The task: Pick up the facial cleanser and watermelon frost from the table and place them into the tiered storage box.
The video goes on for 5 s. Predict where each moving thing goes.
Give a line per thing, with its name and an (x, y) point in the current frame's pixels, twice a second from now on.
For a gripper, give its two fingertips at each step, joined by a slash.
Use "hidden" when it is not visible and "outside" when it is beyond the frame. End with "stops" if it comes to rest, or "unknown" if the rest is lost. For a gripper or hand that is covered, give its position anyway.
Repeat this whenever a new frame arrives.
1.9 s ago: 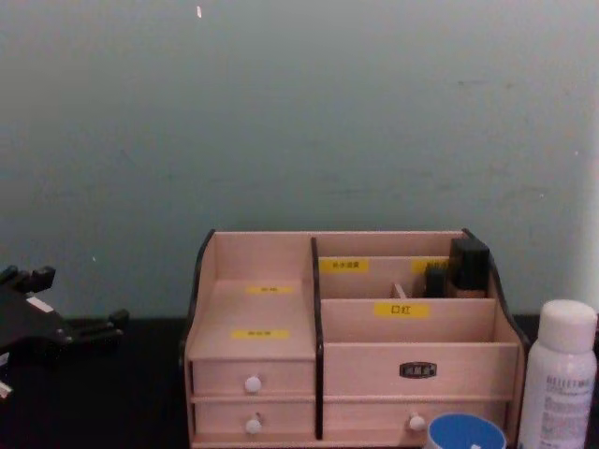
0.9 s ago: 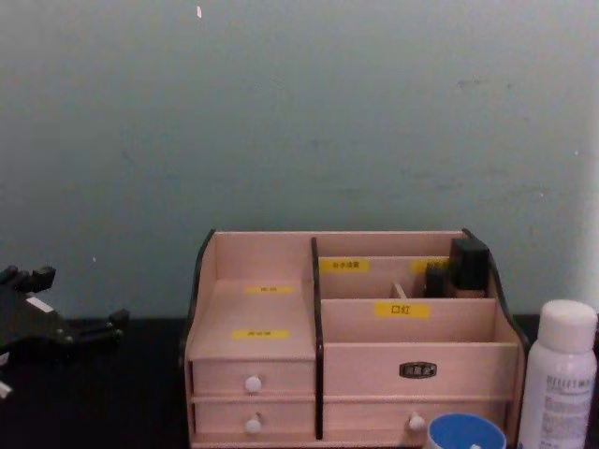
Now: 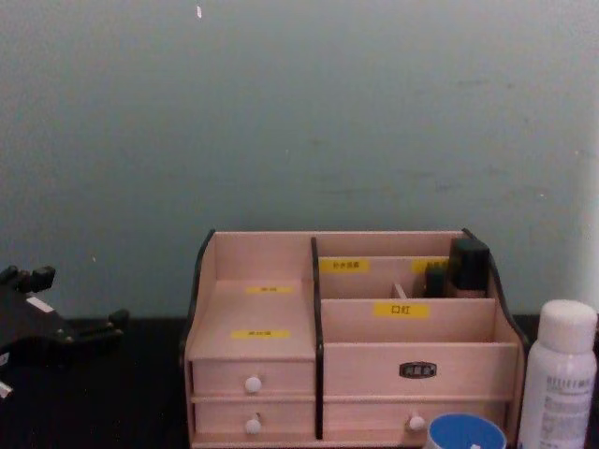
white cleanser bottle: (560, 387) (560, 387) (560, 387) (560, 387) (560, 387) (560, 387) (560, 387) (560, 387) (560, 387) (543, 336) (522, 273)
right gripper: outside outside outside outside (537, 399)/(585, 363) (524, 392)/(573, 356) (515, 385)/(566, 349) (519, 382)/(569, 348) (522, 380)/(556, 358) (507, 324)/(538, 307) (489, 255)/(520, 239)

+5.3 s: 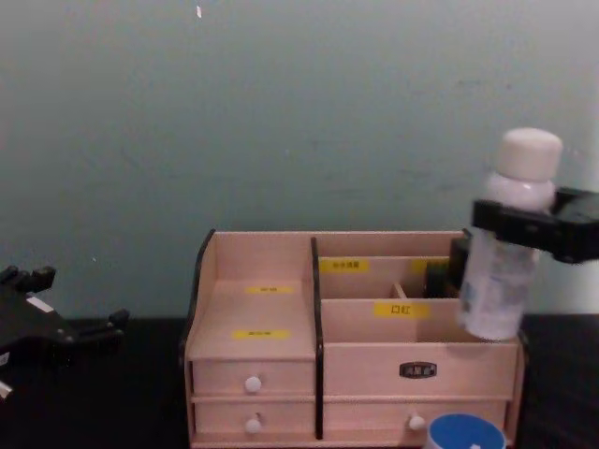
white cleanser bottle: (509, 235) (439, 204) (403, 206) (379, 209) (371, 228) (371, 250) (371, 268) stops
right gripper: (477, 213)/(509, 198) (409, 184)/(437, 173) (376, 186)/(403, 176) (352, 191)/(379, 180) (343, 210)/(370, 198) (343, 234)/(370, 221) (343, 253)/(370, 240) (341, 255)/(373, 240) (338, 254)/(389, 233) (357, 243)/(411, 221) (383, 255)/(438, 229)

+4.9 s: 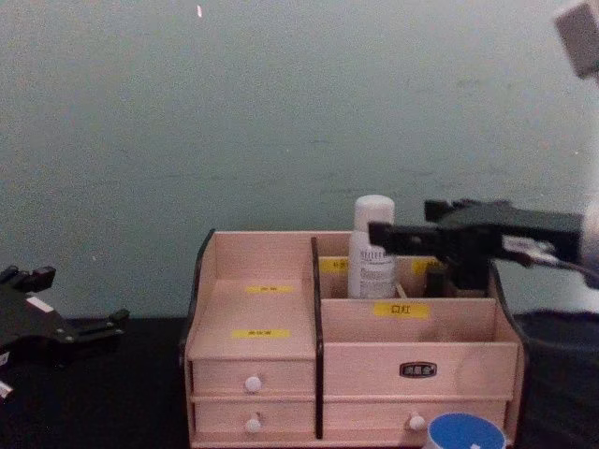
right gripper: (373, 234)/(429, 210) (425, 339)/(477, 302) (452, 434)/(500, 379) (459, 447)/(505, 414) (458, 447)/(506, 424) (455, 447)/(502, 423) (447, 447)/(493, 418) (447, 447)/(488, 419) (447, 447)/(482, 419) (446, 447)/(479, 415) (442, 442)/(478, 404)

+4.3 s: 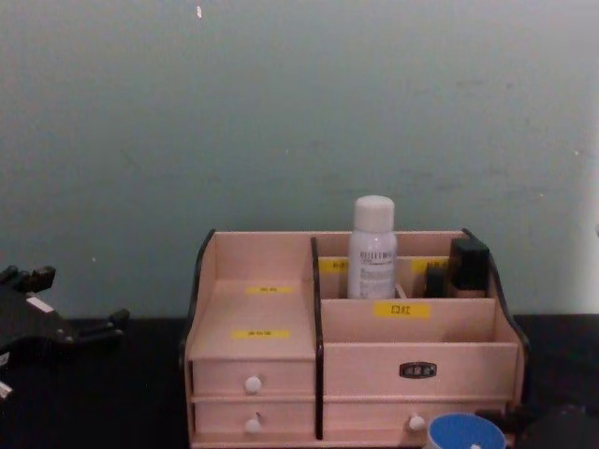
frosted cream jar with blue lid: (463, 447) (462, 442) (449, 409) (408, 336) (346, 279) (295, 262) (266, 268) (259, 283) (258, 286) (256, 294) (256, 294)
right gripper: (447, 447)/(479, 419) (443, 444)/(478, 408) (429, 406)/(466, 368) (389, 324)/(426, 291) (326, 267)/(363, 238) (272, 249)/(311, 223) (244, 254)/(281, 231) (238, 271)/(276, 247) (237, 275)/(274, 250) (231, 278)/(286, 248) (231, 278)/(286, 248)

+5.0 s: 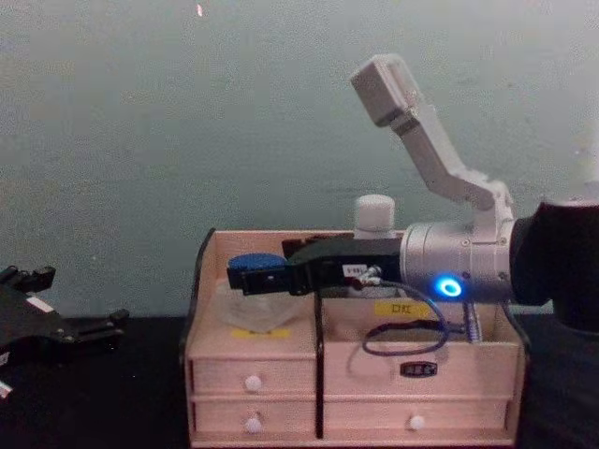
right gripper: (231, 278)/(286, 248) (281, 206)/(339, 182) (331, 134)/(391, 116) (464, 162)/(528, 150) (515, 232)/(571, 218) (546, 312)/(591, 295) (551, 358)/(597, 337) stops

